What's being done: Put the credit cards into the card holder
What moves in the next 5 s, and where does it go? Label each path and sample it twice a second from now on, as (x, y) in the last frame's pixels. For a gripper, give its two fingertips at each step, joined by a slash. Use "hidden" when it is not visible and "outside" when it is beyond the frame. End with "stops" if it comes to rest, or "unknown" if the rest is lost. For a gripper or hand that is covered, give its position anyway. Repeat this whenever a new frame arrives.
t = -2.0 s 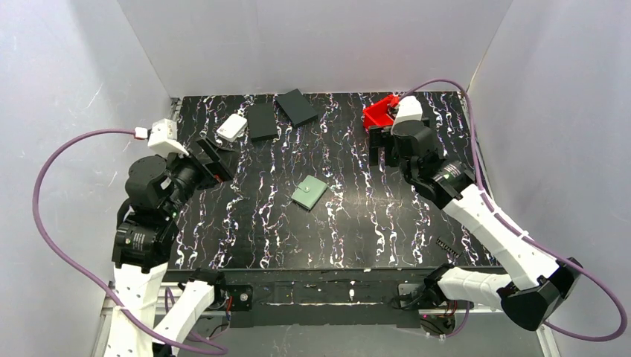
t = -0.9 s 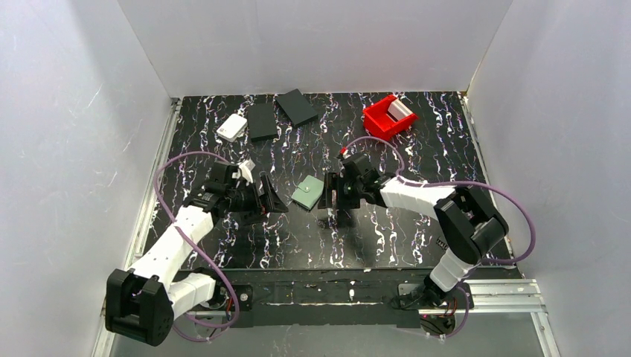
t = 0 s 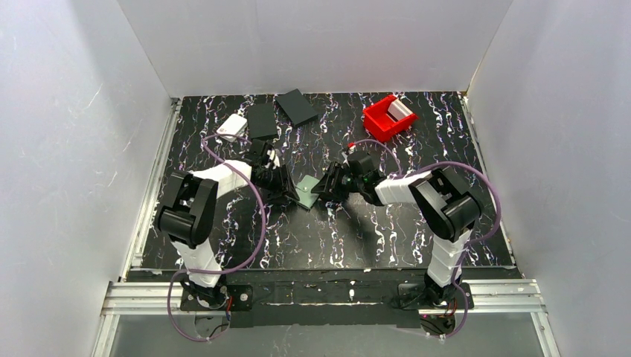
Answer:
green card holder: (308, 191) (310, 195) (307, 195) (301, 173) (295, 172) (295, 170) (300, 174) (296, 183) stops
robot's left gripper: (289, 203)/(298, 199) (303, 211)/(306, 210) (292, 210)/(304, 204) (286, 201)/(301, 197) (292, 191)/(293, 190) (291, 188)/(291, 188) (265, 196)/(280, 189) (273, 189)/(289, 184) (276, 189)/(293, 185) (279, 188)/(285, 186) (274, 190)/(276, 190)
robot's right gripper: (312, 191)/(321, 195) (310, 194)/(316, 197) (318, 202)/(318, 202) (315, 185)/(315, 185) (307, 181)/(307, 181) (297, 175)/(297, 175) (305, 177)/(305, 177) (301, 188)/(301, 188) (297, 192)/(297, 192) (297, 192)/(297, 192) (307, 186)/(307, 186)

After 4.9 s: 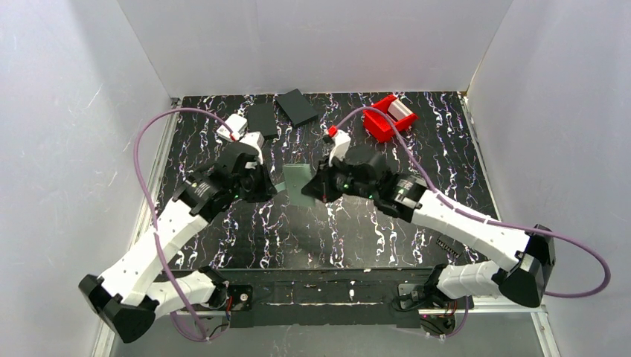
green card holder: (298, 184) (301, 184) (301, 193) (302, 209) (304, 222) (304, 228) (301, 232) (308, 233) (318, 227) (318, 227) (314, 232)
robot's left gripper: (274, 190)/(275, 190) (287, 199)/(289, 200) (292, 212)/(293, 212) (303, 228)/(304, 228) (303, 221)/(304, 220) (298, 228)/(299, 227) (299, 230)/(300, 230) (292, 229)/(303, 229) (281, 218)/(300, 214) (294, 231)/(310, 223) (294, 223)/(307, 216)
robot's right gripper: (304, 188)/(304, 188) (307, 187)/(307, 187) (313, 203)/(320, 203) (328, 218)/(341, 216) (310, 242)/(322, 221) (310, 223)/(316, 199) (303, 229)/(305, 208) (305, 220)/(305, 220) (331, 220)/(331, 220) (332, 221)/(332, 221) (326, 222)/(326, 222)

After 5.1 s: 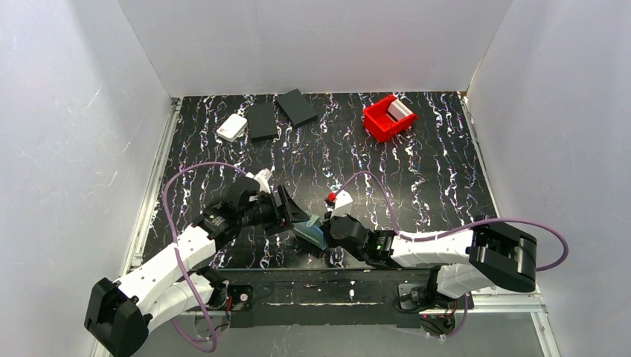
green card holder: (313, 233) (311, 229) (311, 229) (312, 229) (312, 228) (313, 227) (320, 223) (319, 225) (323, 224) (329, 221) (330, 219)
robot's left gripper: (294, 225)/(309, 217) (292, 226)/(304, 219) (292, 232)/(303, 226) (296, 234)/(302, 230) (303, 227)/(309, 223) (312, 218)/(319, 214) (325, 219)/(332, 215) (328, 219)/(340, 213) (330, 218)/(342, 211) (317, 216)/(336, 211) (315, 218)/(327, 214)
robot's right gripper: (322, 226)/(322, 226) (319, 216)/(319, 216) (321, 218)/(321, 218) (321, 217)/(321, 217) (320, 218)/(320, 218) (322, 219)/(326, 218) (328, 229)/(351, 223) (324, 230)/(332, 224) (323, 228)/(323, 228) (339, 223)/(339, 223) (333, 224)/(333, 224)

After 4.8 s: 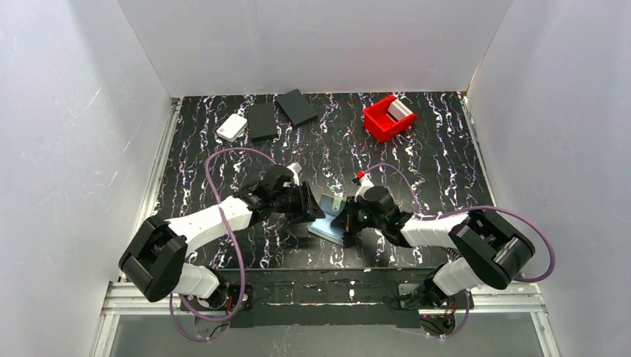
robot's left gripper: (316, 219)/(324, 216) (323, 226)/(326, 225) (323, 227)/(324, 226) (332, 216)/(337, 214) (334, 207)/(335, 206) stops
robot's right gripper: (332, 222)/(332, 222) (333, 212)/(333, 212) (335, 211)/(335, 211) (335, 209)/(335, 209) (336, 210)/(336, 210) (342, 211)/(342, 211) (329, 226)/(329, 226) (329, 225)/(329, 225) (318, 221)/(318, 221) (316, 228)/(316, 228) (328, 205)/(328, 205)

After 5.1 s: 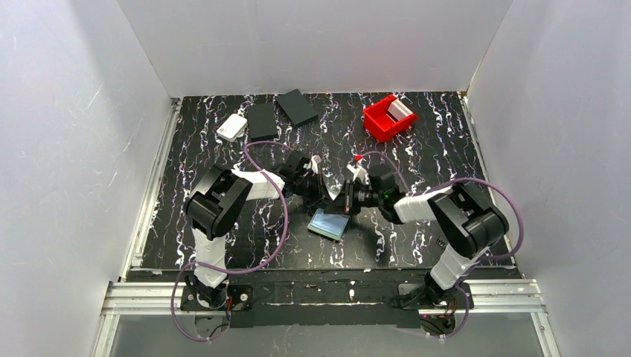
green card holder: (330, 216) (330, 217) (330, 216) (329, 216) (316, 213) (309, 206) stops
robot's left gripper: (334, 207)/(335, 207) (334, 208)/(335, 207) (329, 210)/(333, 209) (315, 209)/(324, 206) (294, 223)/(306, 220) (293, 231)/(305, 227) (307, 222)/(311, 220) (301, 228)/(305, 226) (295, 216)/(303, 214) (288, 213)/(304, 211) (292, 213)/(310, 212)
robot's right gripper: (324, 211)/(324, 211) (331, 220)/(331, 220) (332, 216)/(332, 216) (342, 222)/(347, 222) (311, 240)/(318, 240) (307, 221)/(315, 219) (317, 206)/(318, 206) (322, 208)/(323, 208) (321, 198)/(329, 198) (332, 149)/(348, 148) (371, 103)/(395, 96)

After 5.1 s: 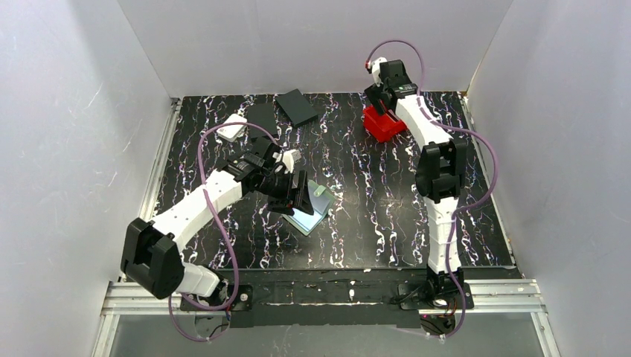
grey credit card with black stripe: hidden hidden hidden hidden hidden hidden hidden hidden (373, 107) (370, 112) (313, 185)
robot's left gripper: (294, 214)/(313, 212) (295, 210)/(314, 208) (293, 208)/(312, 206) (294, 208)/(313, 205) (294, 207)/(313, 205) (294, 207)/(313, 205) (296, 208)/(314, 204) (296, 209)/(315, 206) (295, 210)/(313, 206) (285, 212)/(301, 204) (289, 210)/(295, 204)
robot's right gripper: (385, 108)/(407, 95) (388, 118)/(406, 104) (391, 117)/(408, 105) (395, 118)/(407, 109) (400, 111)/(405, 107) (403, 109)/(403, 109) (395, 111)/(395, 111) (378, 112)/(378, 112) (374, 112)/(374, 112) (345, 128)/(345, 128) (311, 203)/(311, 203)

